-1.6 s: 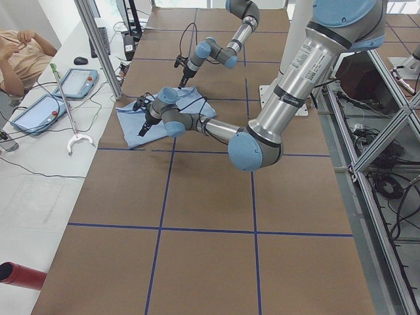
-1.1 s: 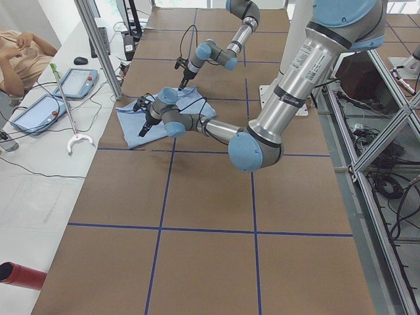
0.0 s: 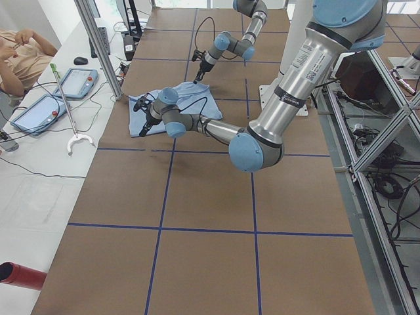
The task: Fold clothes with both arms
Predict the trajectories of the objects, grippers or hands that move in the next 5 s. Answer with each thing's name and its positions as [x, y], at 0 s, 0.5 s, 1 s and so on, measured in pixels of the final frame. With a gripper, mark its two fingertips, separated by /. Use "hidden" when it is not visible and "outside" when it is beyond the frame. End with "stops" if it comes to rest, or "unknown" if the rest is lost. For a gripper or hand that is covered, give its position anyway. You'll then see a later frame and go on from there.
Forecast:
light blue shirt: [175, 110] [183, 104] [192, 98] [196, 96] stops
robot's right gripper: [193, 84]/[194, 84] [217, 78]/[217, 78] [220, 76]/[220, 74] [230, 78]/[228, 70] [236, 82]/[232, 75] [234, 82]/[231, 78] [232, 82]/[230, 78] [230, 80]/[230, 80] [228, 77]/[228, 77] [230, 72]/[230, 71] [232, 74]/[232, 73]

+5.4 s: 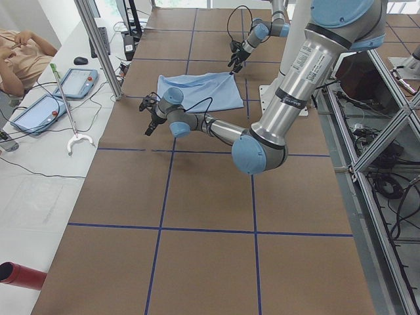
robot's left gripper: [147, 134]/[155, 122] [147, 134]/[155, 122] [148, 135]/[156, 123] [149, 137]/[156, 125] [149, 139]/[157, 127] [149, 139]/[157, 127] [150, 138]/[158, 126] [151, 137]/[159, 125] [161, 125]/[167, 112] [197, 112]/[199, 97] [226, 112]/[224, 98]
robot's right gripper: [230, 75]/[228, 68] [219, 78]/[215, 69] [200, 80]/[199, 74] [184, 84]/[183, 80] [182, 85]/[181, 83] [181, 83]/[181, 83] [179, 78]/[179, 78] [179, 78]/[178, 73] [186, 68]/[183, 59] [199, 54]/[199, 49] [208, 50]/[209, 48]

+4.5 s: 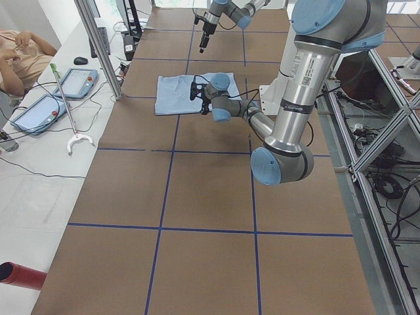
robot's left gripper: [199, 112]/[201, 97] [228, 112]/[225, 98] [241, 106]/[238, 97] [243, 108]/[239, 99] [239, 107]/[236, 98] [238, 109]/[235, 100] [238, 108]/[235, 99] [238, 108]/[235, 100] [237, 105]/[236, 103] stops
robot's right gripper: [200, 54]/[200, 49] [208, 50]/[210, 48] [207, 53]/[211, 51] [208, 53]/[211, 52] [208, 54]/[211, 52] [208, 54]/[211, 52] [208, 54]/[211, 53] [208, 54]/[211, 52] [208, 54]/[211, 52] [210, 57]/[214, 56] [214, 65]/[219, 63]

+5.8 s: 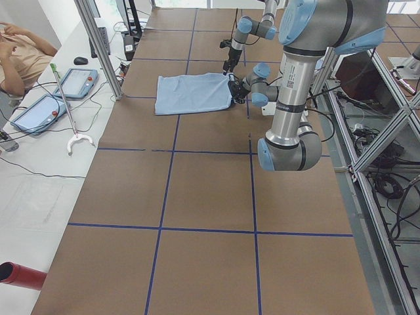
light blue shirt: [194, 94] [194, 94] [194, 94] [194, 94] [194, 94] [194, 94] [193, 93] [193, 91] [198, 93] [202, 94] [204, 95]
robot's left gripper: [232, 100]/[232, 100] [232, 99]/[232, 99] [232, 98]/[231, 98] [231, 98]/[231, 98] [232, 98]/[232, 98] [232, 98]/[232, 98] [231, 97]/[231, 97] [234, 86]/[234, 86] [243, 75]/[243, 74] [225, 80]/[225, 80] [206, 88]/[206, 87]
robot's right gripper: [225, 76]/[230, 73] [229, 79]/[235, 75] [230, 80]/[235, 77] [229, 83]/[234, 79] [228, 82]/[233, 79] [229, 81]/[230, 80] [229, 80]/[229, 79] [232, 70]/[232, 69] [240, 55]/[241, 55] [229, 58]/[229, 58] [211, 68]/[212, 67]

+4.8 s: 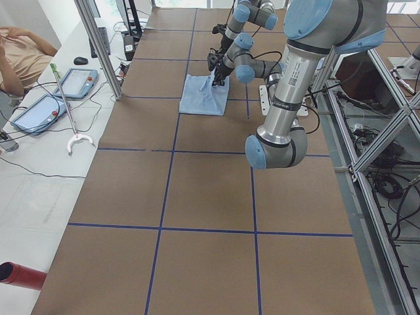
robot's left gripper: [213, 85]/[213, 85] [196, 93]/[196, 93] [190, 104]/[190, 104] [190, 108]/[190, 102] [191, 106]/[194, 93] [191, 105]/[194, 93] [191, 106]/[194, 93] [191, 106]/[194, 93] [192, 106]/[194, 94] [192, 110]/[193, 99] [190, 112]/[191, 101]
robot's right gripper: [217, 64]/[218, 63] [203, 73]/[204, 73] [197, 79]/[197, 79] [193, 80]/[196, 78] [194, 83]/[200, 76] [202, 90]/[205, 81] [200, 91]/[202, 81] [190, 89]/[193, 79] [170, 81]/[174, 72] [161, 72]/[167, 65] [161, 72]/[167, 64]

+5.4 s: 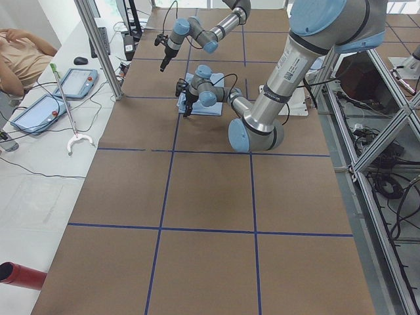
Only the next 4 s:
light blue shirt: [201, 95] [200, 96] [199, 96] [199, 96] [199, 96] [199, 97] [194, 101] stops
robot's left gripper: [185, 116]/[186, 105] [171, 121]/[173, 110] [164, 121]/[167, 110] [166, 113]/[167, 101] [173, 111]/[173, 106] [174, 110]/[174, 110] [168, 114]/[168, 114] [165, 115]/[166, 110] [159, 116]/[165, 104]
robot's right gripper: [162, 72]/[167, 64] [162, 71]/[168, 64] [164, 71]/[169, 64] [165, 72]/[170, 64] [165, 72]/[170, 64] [165, 72]/[170, 64] [165, 72]/[170, 64] [167, 71]/[171, 64] [170, 52]/[172, 45]

